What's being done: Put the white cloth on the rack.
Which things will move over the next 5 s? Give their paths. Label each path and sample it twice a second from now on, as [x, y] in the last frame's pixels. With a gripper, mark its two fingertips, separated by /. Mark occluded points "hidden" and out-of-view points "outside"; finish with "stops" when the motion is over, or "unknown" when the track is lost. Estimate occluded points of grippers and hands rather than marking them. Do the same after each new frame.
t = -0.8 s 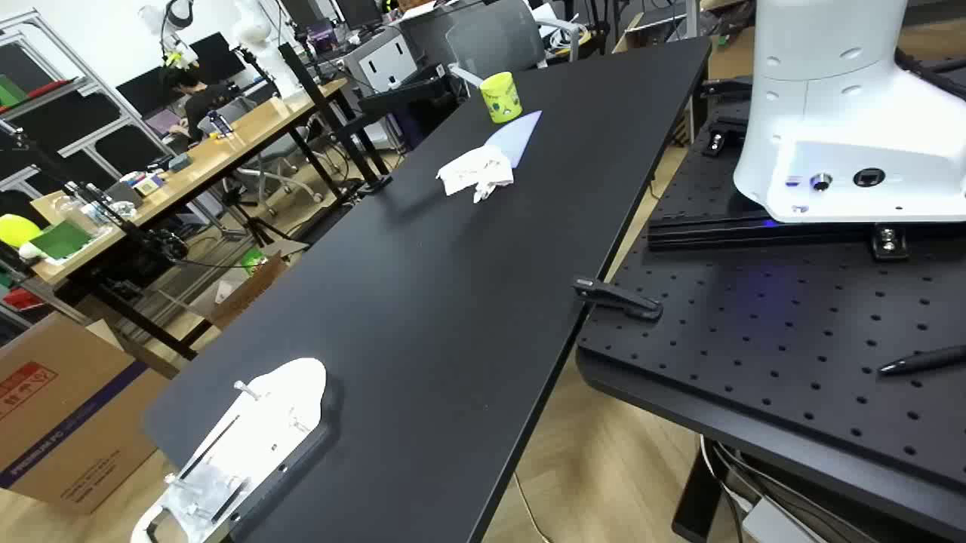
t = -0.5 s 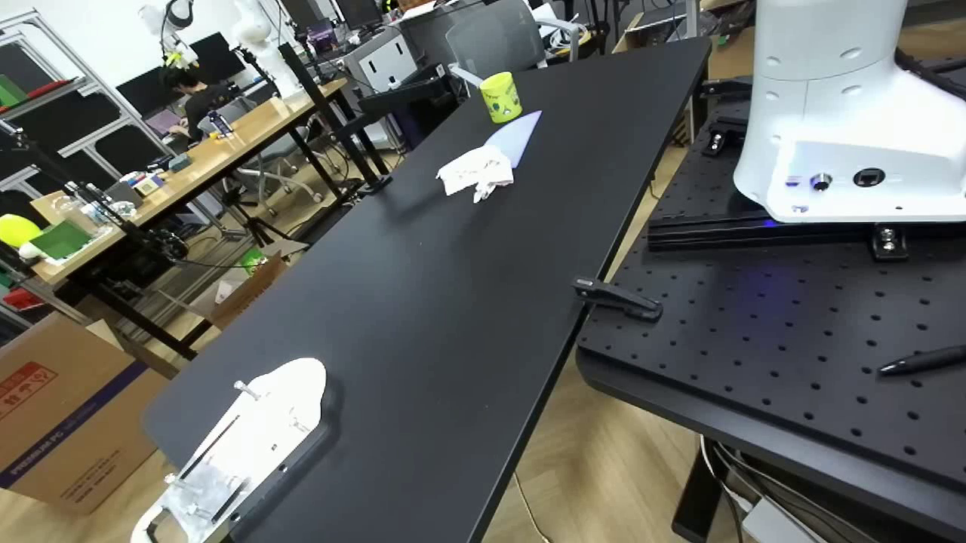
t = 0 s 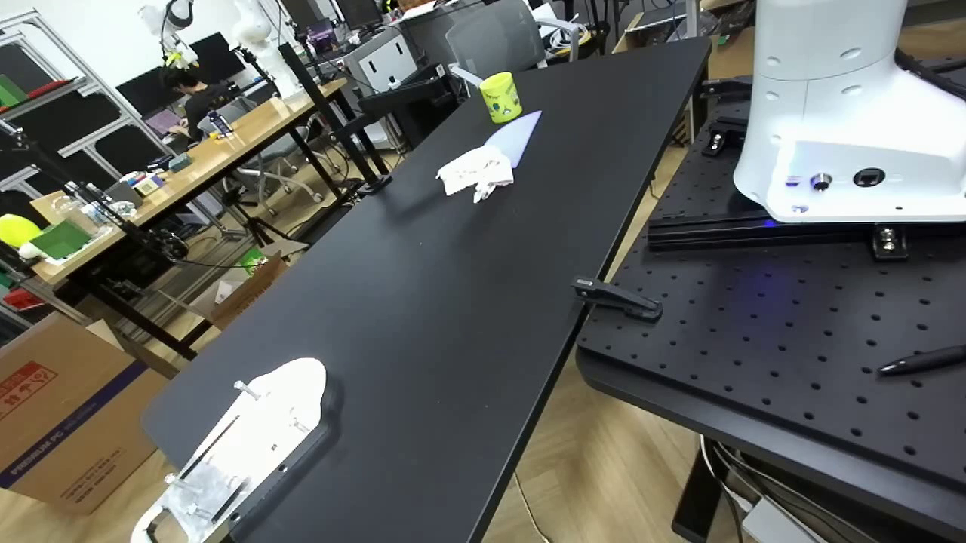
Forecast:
black robot gripper: outside outside outside [530, 26]/[542, 20] [513, 38]/[529, 34] [493, 55]/[514, 52] [478, 73]/[501, 72] [462, 90]/[489, 91] [454, 106]/[484, 108] [460, 120]/[492, 122] [471, 137]/[501, 137]

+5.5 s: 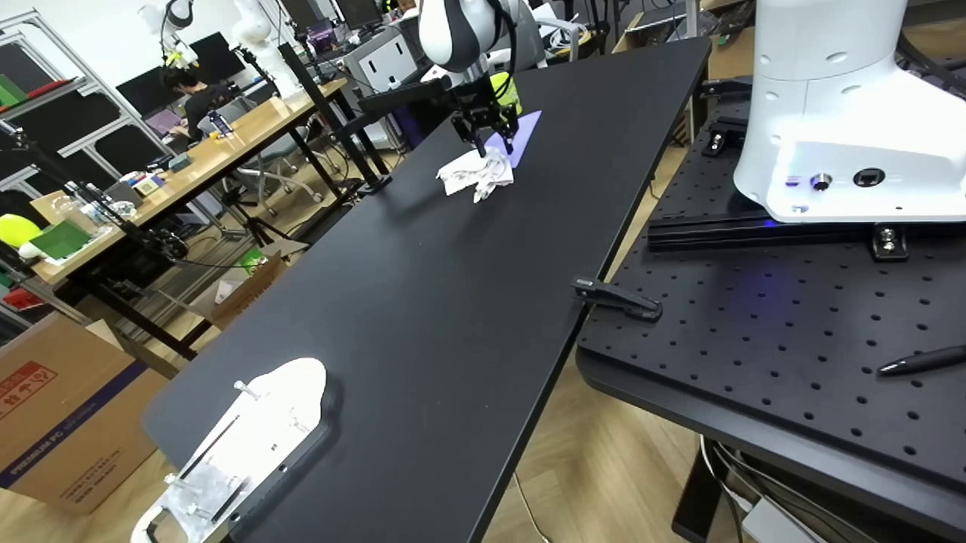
white cloth: [477, 170] [476, 170] [475, 166] [475, 106] [429, 44] [417, 58] [406, 71] [405, 71] [412, 86] [415, 92] [414, 94]
black robot gripper: [483, 155]/[510, 152] [494, 155]/[502, 155] [492, 148]/[498, 148] [470, 76]/[477, 76] [418, 14]/[424, 14] [405, 29]/[411, 29] [394, 42]/[400, 42] [392, 44]/[399, 44] [392, 57]/[412, 66] [392, 65]/[421, 75] [392, 64]/[420, 61]

